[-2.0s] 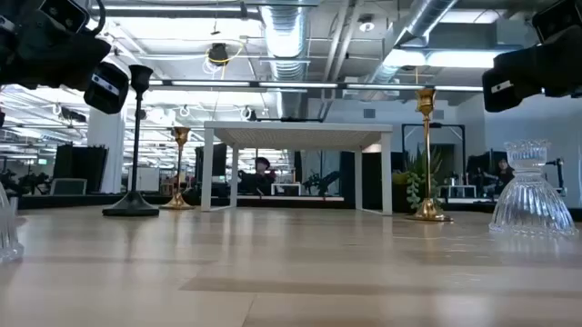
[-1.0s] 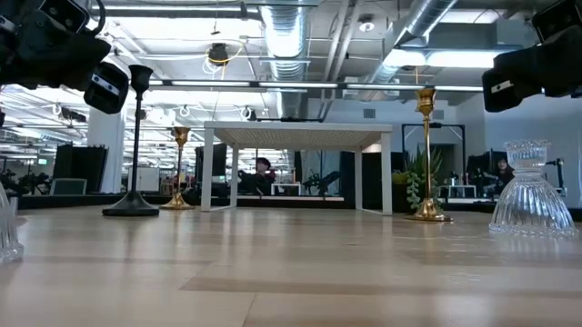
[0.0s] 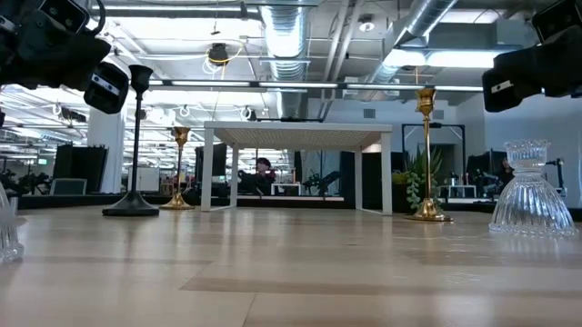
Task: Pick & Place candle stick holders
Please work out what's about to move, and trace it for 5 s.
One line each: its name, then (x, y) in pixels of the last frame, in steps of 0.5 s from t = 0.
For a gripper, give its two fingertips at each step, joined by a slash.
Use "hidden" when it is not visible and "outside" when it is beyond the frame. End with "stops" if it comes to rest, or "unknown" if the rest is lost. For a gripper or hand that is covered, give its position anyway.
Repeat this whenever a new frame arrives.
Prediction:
robot's left gripper: (106, 52)/(106, 51) (107, 50)/(106, 50) (107, 49)/(106, 48) (107, 48)/(107, 48) (108, 41)/(108, 41) (119, 76)/(119, 76) (123, 101)/(123, 101) (113, 161)/(113, 161) (110, 169)/(110, 169) (110, 139)/(110, 139) (114, 115)/(114, 115)

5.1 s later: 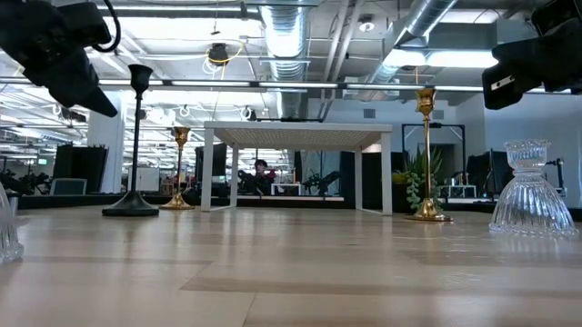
black candlestick holder: (135, 143) (135, 143) (135, 143) (137, 142) (135, 143) (139, 132) (174, 73) (212, 48) (238, 64) (258, 79) (254, 86)
robot's left gripper: (113, 116)/(113, 116) (117, 124)/(117, 123) (134, 119)/(133, 116) (148, 117)/(148, 112) (153, 116)/(156, 116) (156, 115)/(156, 115) (190, 31)/(190, 30) outside (267, 38)/(268, 38) (262, 70)/(263, 70) (259, 78)/(260, 78)
robot's right gripper: (496, 50)/(496, 50) (496, 50)/(496, 50) (496, 50)/(496, 50) (496, 50)/(496, 50) (496, 50)/(496, 50) (496, 50)/(496, 50) (496, 50)/(496, 50) (496, 50)/(496, 50) (477, 62)/(477, 62) stops

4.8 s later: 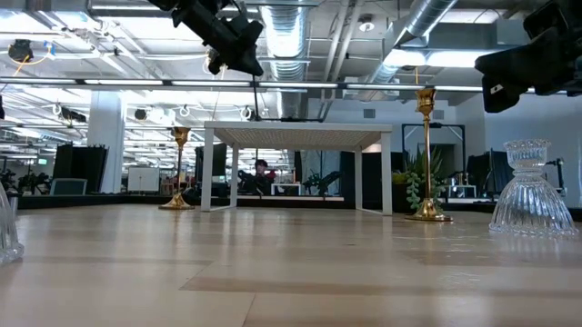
robot's left gripper: (260, 74)/(261, 74) (259, 83)/(260, 82) (261, 81)/(262, 81) (260, 81)/(263, 80) (264, 100)/(271, 97) (266, 88)/(274, 84) (260, 75)/(269, 68) (236, 57)/(243, 49) (223, 29)/(225, 22) (215, 9)/(215, 9) (171, 10)/(171, 10)

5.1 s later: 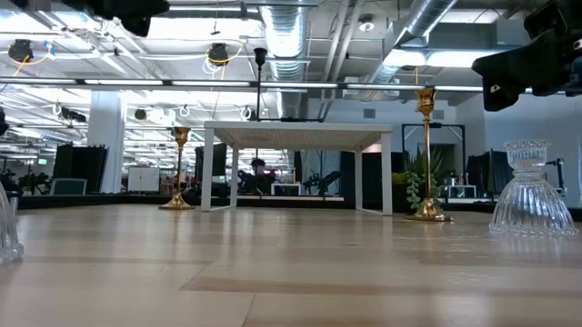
tall brass candlestick holder: (427, 155) (427, 155) (427, 155) (427, 155) (427, 155) (427, 155) (427, 155) (427, 155) (427, 155) (427, 155) (425, 127)
robot's left gripper: (168, 11)/(168, 11) (168, 42)/(167, 42) stops
robot's right gripper: (474, 64)/(474, 64) (474, 64)/(474, 64) (474, 63)/(474, 63) (474, 64)/(474, 64) (462, 73)/(462, 73) (459, 86)/(459, 86) (445, 122)/(445, 122) (435, 117)/(436, 128) (426, 119)/(428, 132) (415, 125)/(418, 134) (414, 125)/(414, 126)

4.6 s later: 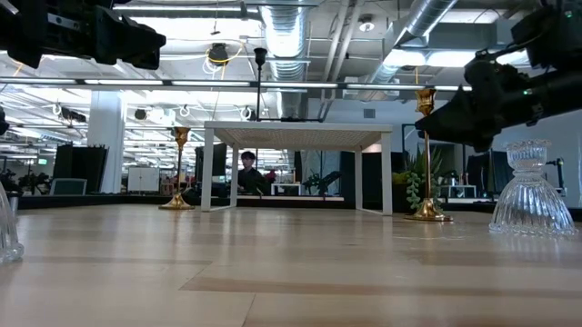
tall brass candlestick holder: (427, 155) (424, 120) (407, 80) (340, 36) (304, 56) (303, 71) (302, 86) (300, 95) stops
robot's right gripper: (414, 125)/(417, 134) (413, 122)/(413, 122) (390, 33)/(390, 33) (321, 10)/(321, 10) (294, 38)/(294, 39) (291, 72)/(291, 72) (292, 75)/(293, 75) (292, 78)/(293, 78) (290, 75)/(292, 78) (297, 74)/(303, 84) (346, 50)/(348, 58)

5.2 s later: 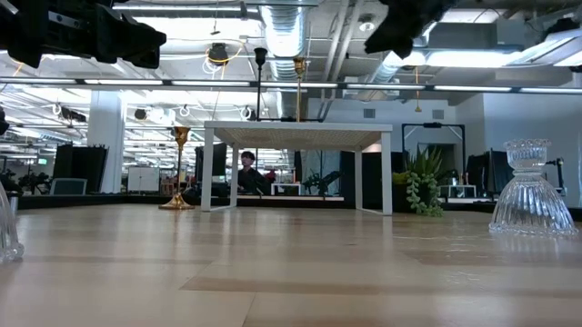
robot's left gripper: (164, 41)/(164, 41) (164, 41)/(164, 41) (164, 42)/(163, 42) (169, 59)/(168, 59) (173, 52)/(172, 52) stops
robot's right gripper: (364, 47)/(363, 52) (423, 65)/(423, 66) (465, 50)/(465, 50) (471, 52)/(471, 52) (517, 122)/(517, 122) (524, 149)/(525, 158) (496, 104)/(497, 117) (516, 124)/(518, 134) (524, 147)/(526, 156) (524, 154)/(527, 163) (530, 175)/(531, 178)

